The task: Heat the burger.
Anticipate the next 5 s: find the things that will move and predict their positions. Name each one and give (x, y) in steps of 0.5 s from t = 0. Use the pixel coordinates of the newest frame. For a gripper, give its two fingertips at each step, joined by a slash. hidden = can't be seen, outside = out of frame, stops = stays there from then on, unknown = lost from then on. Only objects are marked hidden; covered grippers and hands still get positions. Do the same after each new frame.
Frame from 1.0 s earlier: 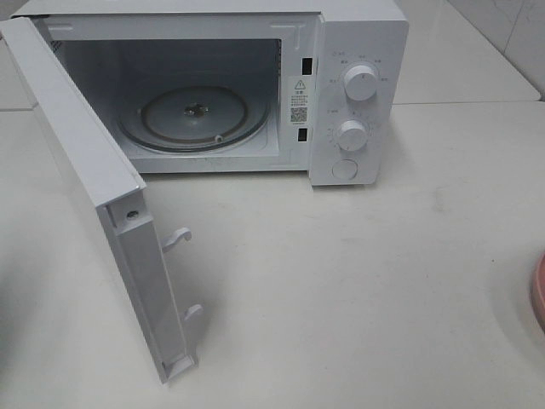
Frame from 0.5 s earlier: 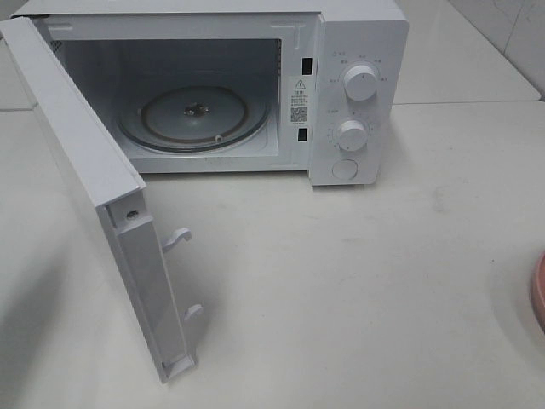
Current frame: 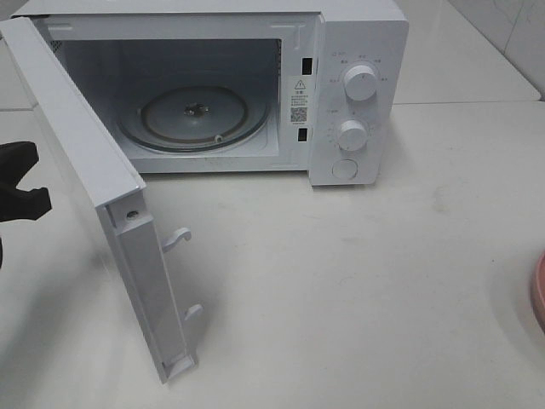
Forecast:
white microwave door: (100, 196) (135, 169) (151, 140) (168, 111) (169, 105) stops
black robot gripper: (36, 153)/(49, 201) (79, 136)/(87, 184) (132, 120)/(147, 161) (186, 104)/(207, 139) (211, 110)/(233, 139) (223, 132)/(241, 155) (220, 158)/(234, 178) (156, 204)/(167, 229) (106, 240)/(112, 269) outside outside

